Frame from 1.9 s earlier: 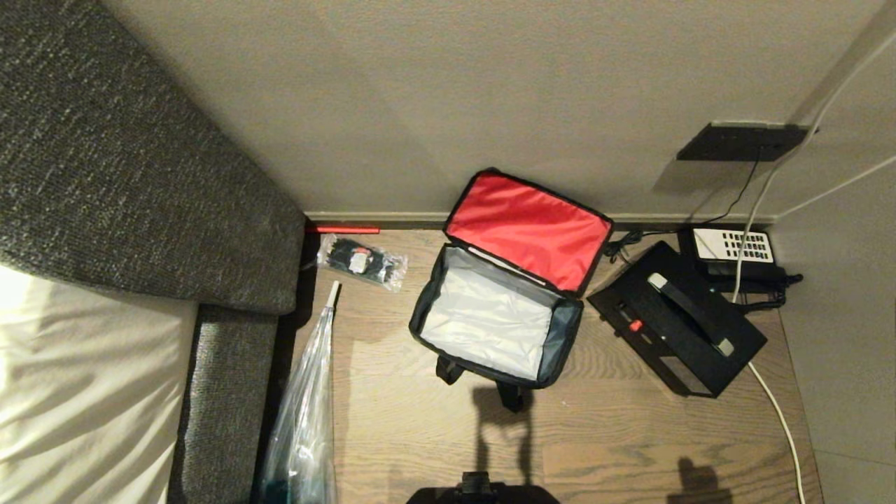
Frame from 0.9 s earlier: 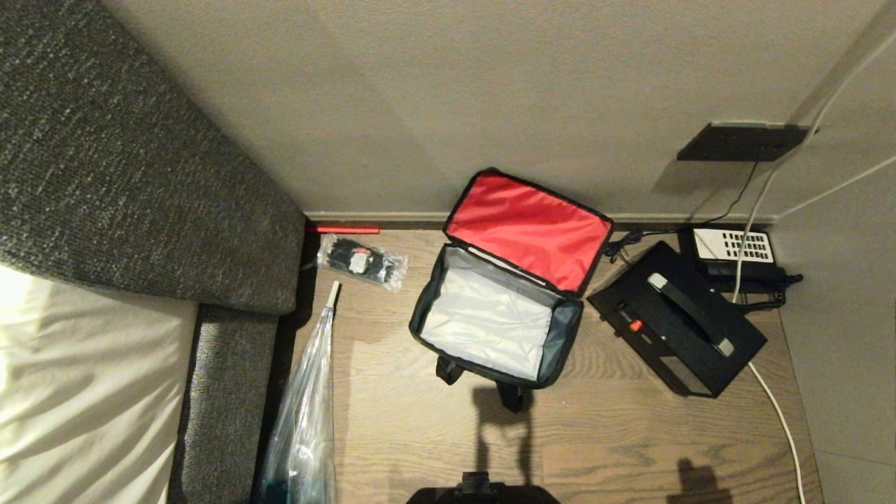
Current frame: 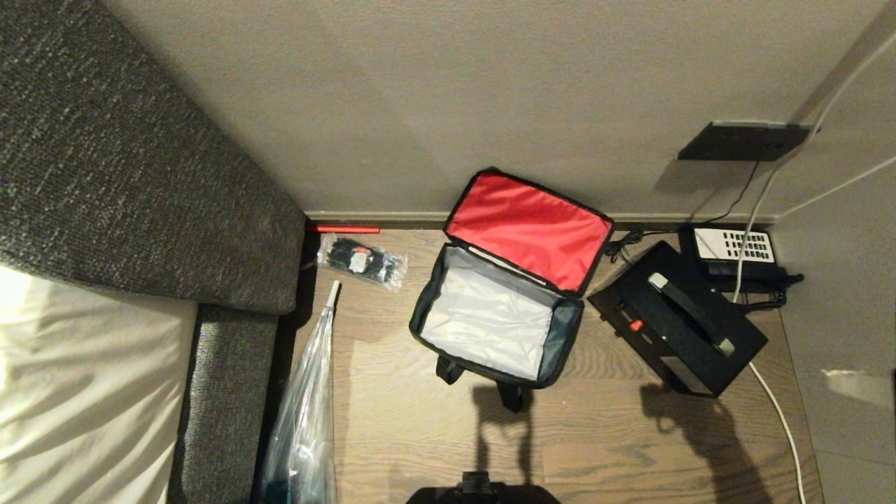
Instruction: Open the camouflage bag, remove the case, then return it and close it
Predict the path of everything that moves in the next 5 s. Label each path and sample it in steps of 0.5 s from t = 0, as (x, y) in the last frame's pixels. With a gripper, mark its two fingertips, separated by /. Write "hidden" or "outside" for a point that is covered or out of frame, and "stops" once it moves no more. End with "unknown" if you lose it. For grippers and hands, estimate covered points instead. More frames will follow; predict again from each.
robot's right gripper: (824, 373)/(826, 373) (692, 316)/(706, 315) (684, 318)/(726, 303) (704, 316)/(753, 286) (706, 311)/(753, 276) (689, 320)/(735, 285) (682, 317)/(728, 286) (686, 302)/(735, 274) (695, 301)/(726, 283) (708, 294)/(712, 291) (715, 286)/(719, 284)

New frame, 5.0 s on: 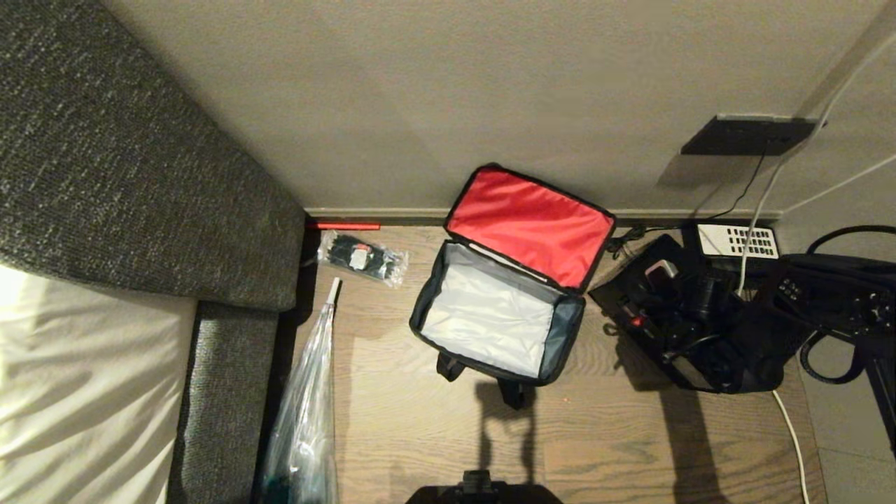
black case with handle: (679, 314) (687, 310) (706, 295) (720, 281) (707, 274) (683, 269) (658, 266) (623, 262) (587, 259) (569, 265) (549, 265)
robot's right gripper: (715, 286)/(719, 284) (729, 284)/(733, 281) (768, 261)/(773, 257) (782, 234)/(788, 230) (763, 223)/(769, 218) (734, 219)/(739, 214) (700, 217)/(705, 211) (656, 210)/(661, 204) (615, 218)/(619, 212) (592, 233)/(595, 228) (560, 233)/(563, 228)

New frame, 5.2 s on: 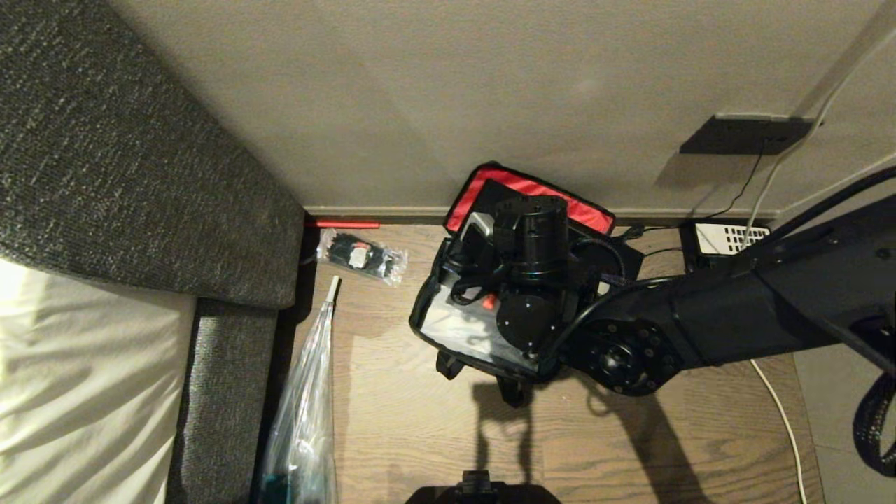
black case with handle: (540, 263) (522, 261) (514, 272) (510, 279) (507, 283) (505, 291) (503, 299) (503, 304) (504, 309) (511, 310) (516, 311)
robot's right gripper: (549, 232)/(552, 227) (526, 228)/(529, 223) (514, 242)/(517, 237) (509, 251)/(512, 246) (512, 256)/(514, 251) (508, 265)/(510, 260) (503, 274)/(505, 269) (501, 281)/(503, 276) (506, 285)/(508, 280) (516, 287)/(517, 283) (519, 287)/(521, 282)

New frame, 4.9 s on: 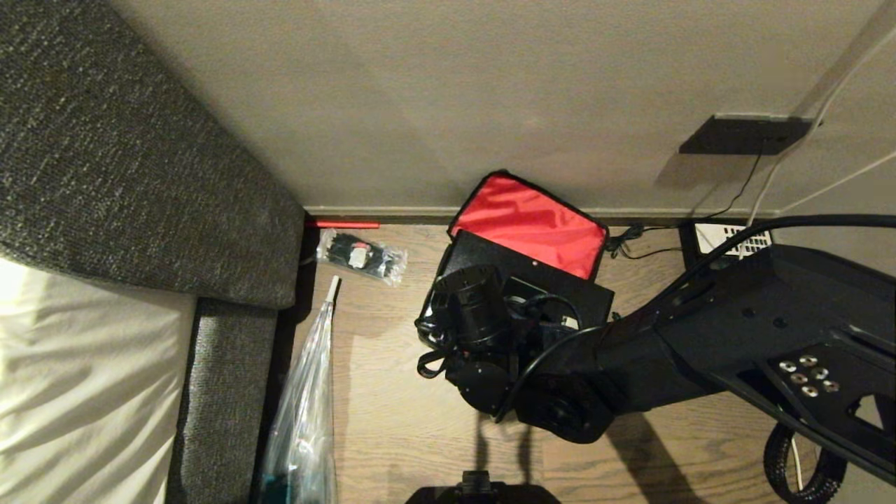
black case with handle: (517, 311) (512, 315) (511, 322) (515, 321) (519, 321) (521, 323) (520, 327) (518, 329) stops
robot's right gripper: (519, 287)/(521, 282) (513, 292)/(515, 287) (514, 301)/(516, 296) (523, 299)/(525, 294) (523, 297)/(525, 292) (525, 302)/(527, 298) (520, 307)/(522, 303) (517, 308)/(519, 304) (517, 309)/(519, 305) stops

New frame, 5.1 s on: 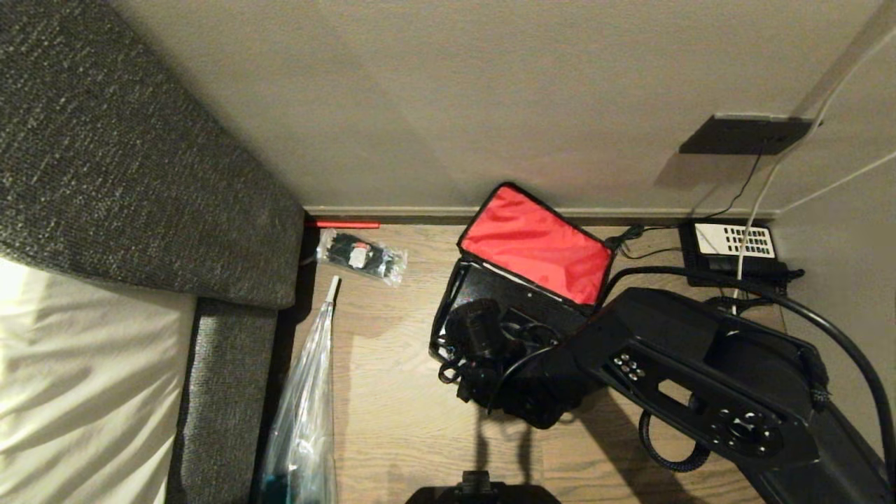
black case with handle: (514, 333) (513, 335) (512, 336) (512, 336) (512, 336) (512, 336) (512, 336) (512, 336) (513, 334) (515, 327) (519, 315)
camouflage bag with red-lined lid: (522, 302) (521, 305) (521, 305) (521, 305) (521, 305) (521, 305) (521, 305) (521, 305) (522, 303) (525, 293) (532, 275)
robot's right gripper: (515, 316)/(517, 313) (514, 327)/(523, 307) (523, 335)/(540, 297) (628, 292)/(630, 290) (851, 319)/(853, 318) (851, 427)/(853, 426) (738, 396)/(738, 396) (683, 333)/(683, 334) (679, 344)/(680, 345) (675, 342)/(675, 342) (672, 345)/(672, 346)

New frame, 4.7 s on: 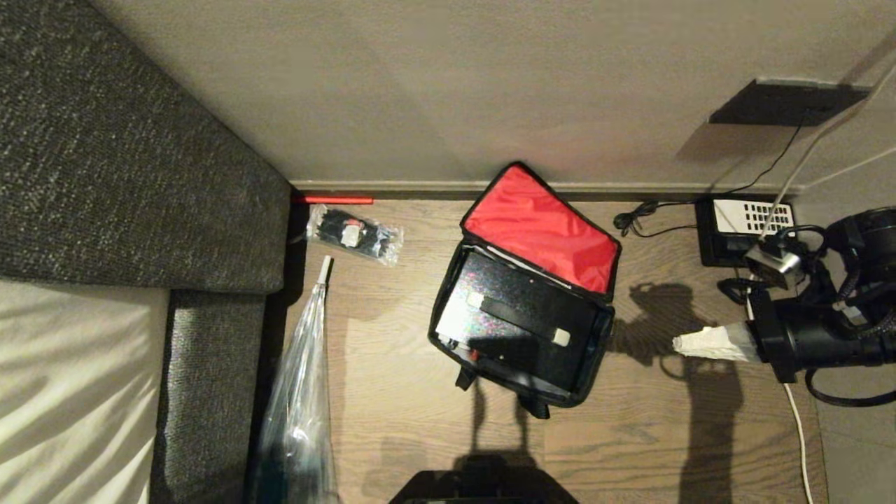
black case with handle: (515, 323) (521, 311) (523, 304) stops
camouflage bag with red-lined lid: (528, 287) (535, 270) (538, 261) stops
robot's right gripper: (674, 343)/(675, 343) (671, 345)/(672, 345) (671, 330)/(671, 331) (664, 284)/(670, 292) (648, 239)/(667, 269) (615, 224)/(636, 263) (609, 197)/(625, 238) (625, 193)/(637, 227) (631, 204)/(631, 206) (630, 218)/(631, 219) (629, 221)/(630, 222)

